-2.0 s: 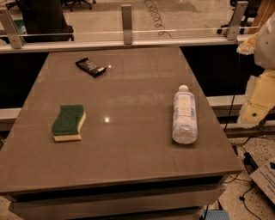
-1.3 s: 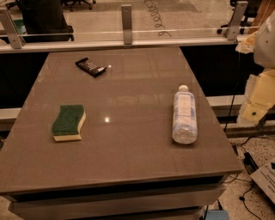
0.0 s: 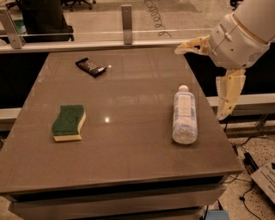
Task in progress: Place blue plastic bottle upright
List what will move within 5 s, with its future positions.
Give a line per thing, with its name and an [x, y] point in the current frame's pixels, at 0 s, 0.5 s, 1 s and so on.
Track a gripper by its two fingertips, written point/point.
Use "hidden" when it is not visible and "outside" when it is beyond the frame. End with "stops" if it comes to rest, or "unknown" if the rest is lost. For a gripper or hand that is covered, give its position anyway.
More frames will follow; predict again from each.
robot gripper with yellow fingers: [176, 52]/[220, 118] [170, 54]/[229, 110] [168, 57]/[234, 107] [166, 62]/[234, 106] [162, 70]/[232, 105] [158, 77]/[229, 104] [155, 86]/[224, 102] [160, 87]/[225, 105] [159, 90]/[222, 110] [156, 96]/[216, 116] [158, 101]/[208, 119]

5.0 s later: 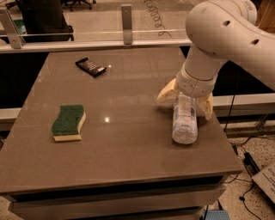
clear plastic bottle with white cap: [185, 116] [184, 115] [182, 110] [179, 105] [172, 99] [169, 96] [169, 94] [167, 84] [163, 67] [160, 57] [150, 51]
robot gripper with yellow fingers: [158, 101]/[208, 119] [168, 107]/[197, 115] [167, 104]/[196, 110] [163, 99]/[192, 103] [155, 92]/[185, 94] [149, 89]/[179, 89] [149, 87]/[178, 88] [146, 79]/[171, 78] [143, 64]/[164, 60] [143, 54]/[156, 48] [136, 49]/[140, 40]

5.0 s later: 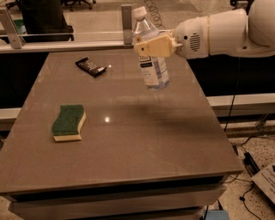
clear plastic bottle with white cap: [150, 51] [144, 54] [137, 61] [139, 65] [140, 70] [142, 75] [143, 78] stops
robot gripper with yellow fingers: [136, 49]/[140, 40] [132, 54]/[134, 43] [127, 64]/[129, 52] [130, 68]/[132, 56] [132, 74]/[135, 61] [135, 78]/[137, 65] [135, 81]/[138, 68] [135, 82]/[138, 68] [135, 82]/[138, 68] [136, 86]/[138, 67] [137, 99]/[139, 64]

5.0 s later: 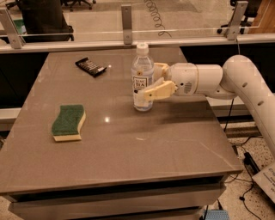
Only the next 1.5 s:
robot gripper with yellow fingers: [137, 99]/[139, 64] [148, 105]/[149, 61] [165, 108]/[164, 65] [184, 115]/[184, 69]

